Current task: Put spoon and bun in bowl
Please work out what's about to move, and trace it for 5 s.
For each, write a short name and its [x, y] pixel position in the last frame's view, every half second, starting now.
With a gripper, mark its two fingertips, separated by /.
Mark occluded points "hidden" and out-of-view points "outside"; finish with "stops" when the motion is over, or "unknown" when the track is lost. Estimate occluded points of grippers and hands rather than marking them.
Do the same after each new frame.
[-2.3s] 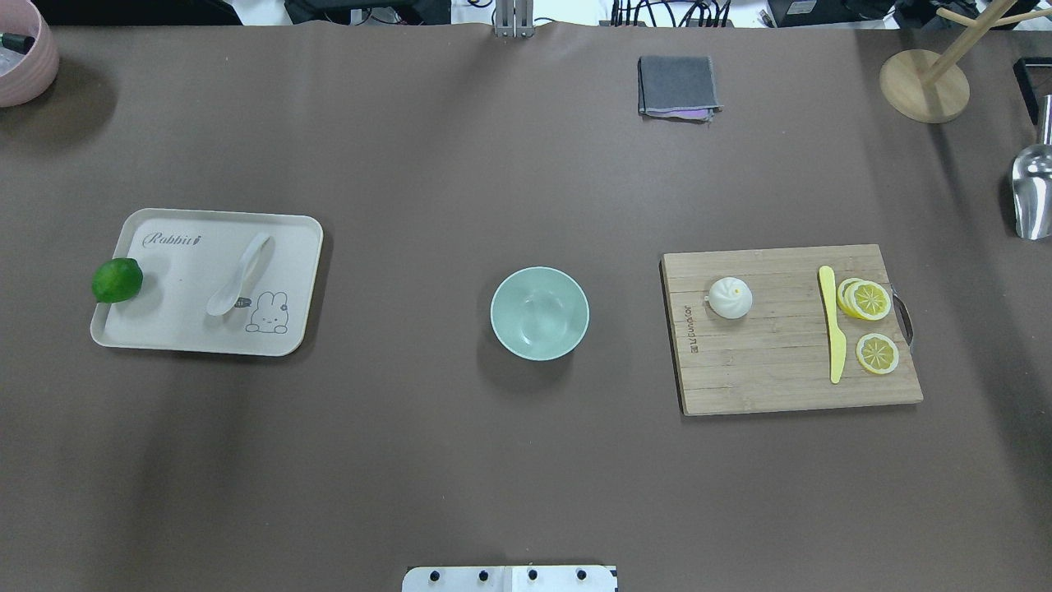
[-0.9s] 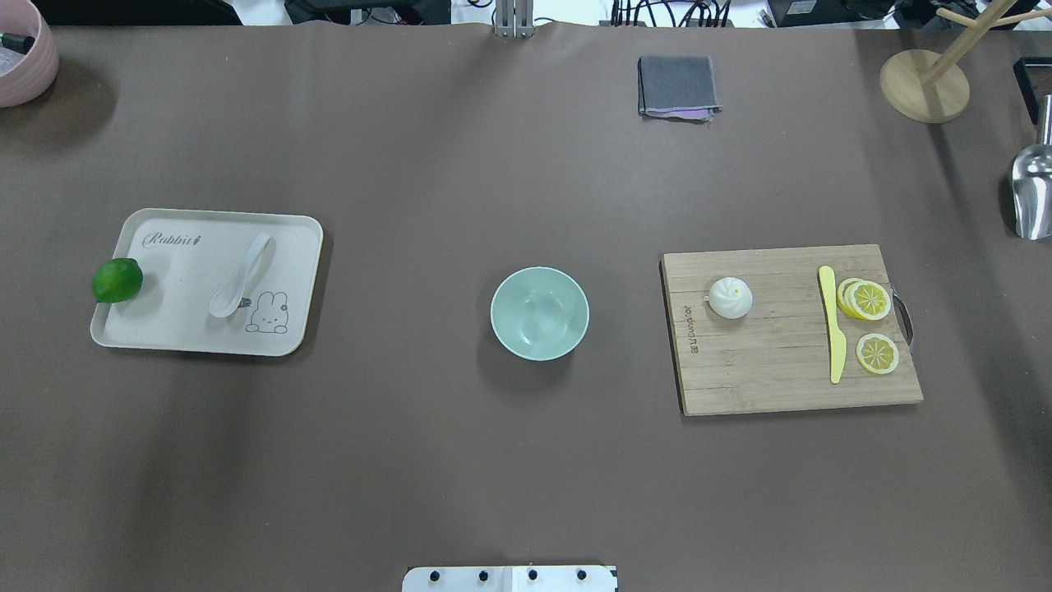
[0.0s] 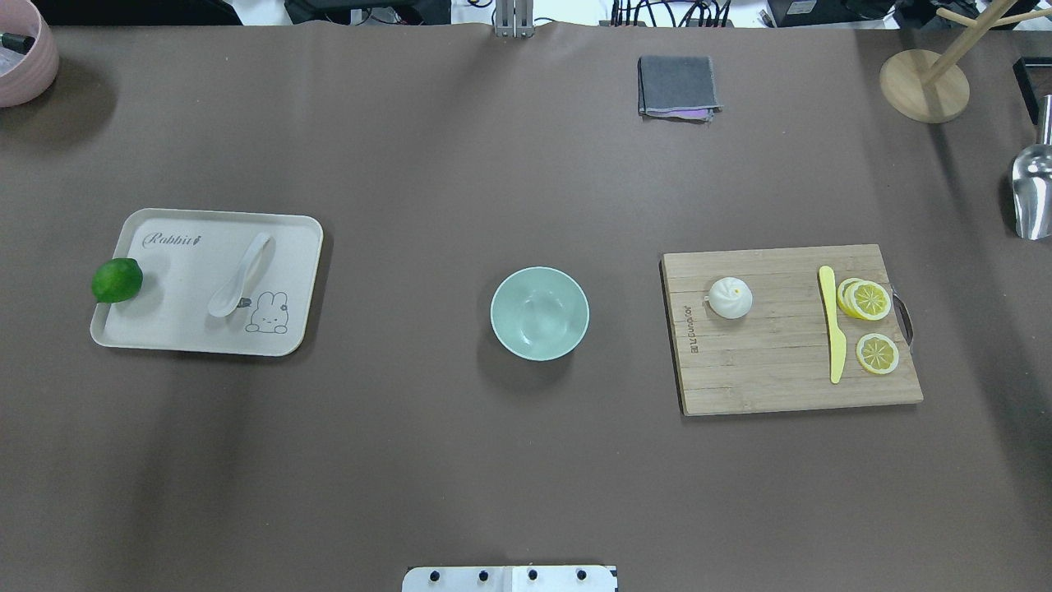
robot's left gripper: outside outside outside outside outside outside [79, 173]/[139, 185] [184, 199]/[235, 218] [225, 234]/[266, 252] [241, 253]/[261, 262] [250, 256]/[259, 260]
robot's right gripper: outside outside outside outside [1003, 217]/outside [906, 236]/[958, 223] [810, 254]/[863, 241] [765, 259]/[819, 243] [755, 254]/[808, 238] [751, 250]/[805, 235] [748, 247]/[803, 235]

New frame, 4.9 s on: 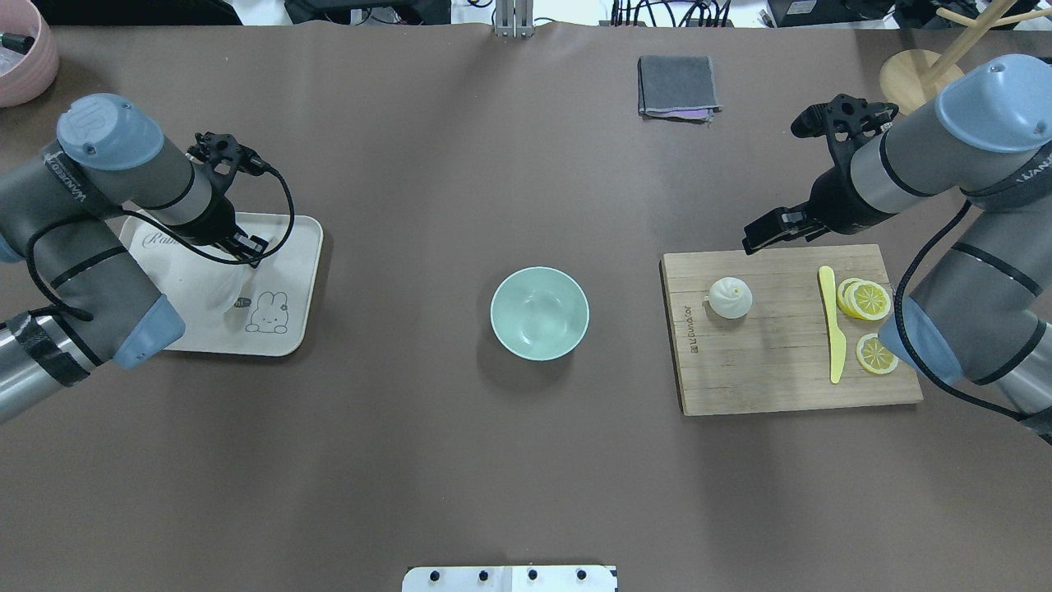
white ceramic spoon: [237, 276] [282, 268] [386, 257] [475, 264] [521, 279] [536, 288] [539, 296] stops
white steamed bun: [730, 298] [730, 298] [730, 298] [730, 298] [730, 298] [730, 298] [728, 297] [690, 280] [617, 271] [570, 296] [522, 322]
robot's left gripper: [245, 256]/[259, 262] [293, 238]/[303, 241] [389, 222]/[399, 223] [474, 228]/[485, 228] [521, 239]/[532, 238] [534, 253]/[546, 252] [517, 246]/[555, 244] [461, 218]/[522, 212] [310, 207]/[367, 208] [241, 199]/[295, 203] [220, 203]/[274, 206]
robot's right gripper: [749, 248]/[804, 235] [743, 248]/[798, 236] [730, 260]/[783, 247] [722, 281]/[774, 266] [721, 289]/[769, 275] [723, 295]/[759, 284] [733, 296]/[742, 294] [701, 271]/[705, 271] [582, 259]/[586, 259] [517, 285]/[539, 285] [556, 265]/[616, 265]

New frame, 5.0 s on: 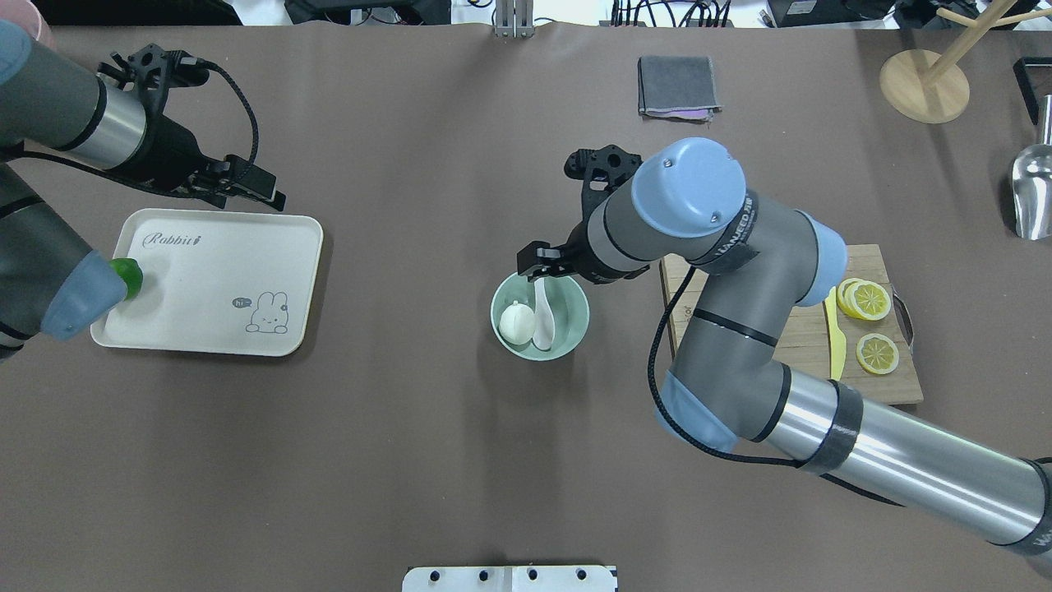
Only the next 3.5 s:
robot's left gripper: [215, 204]/[269, 207] [107, 211]/[161, 223] outside/[2, 264] outside outside outside outside outside
robot's right gripper: [571, 258]/[631, 258] [746, 193]/[801, 182] [911, 181]/[963, 166] outside outside outside outside outside

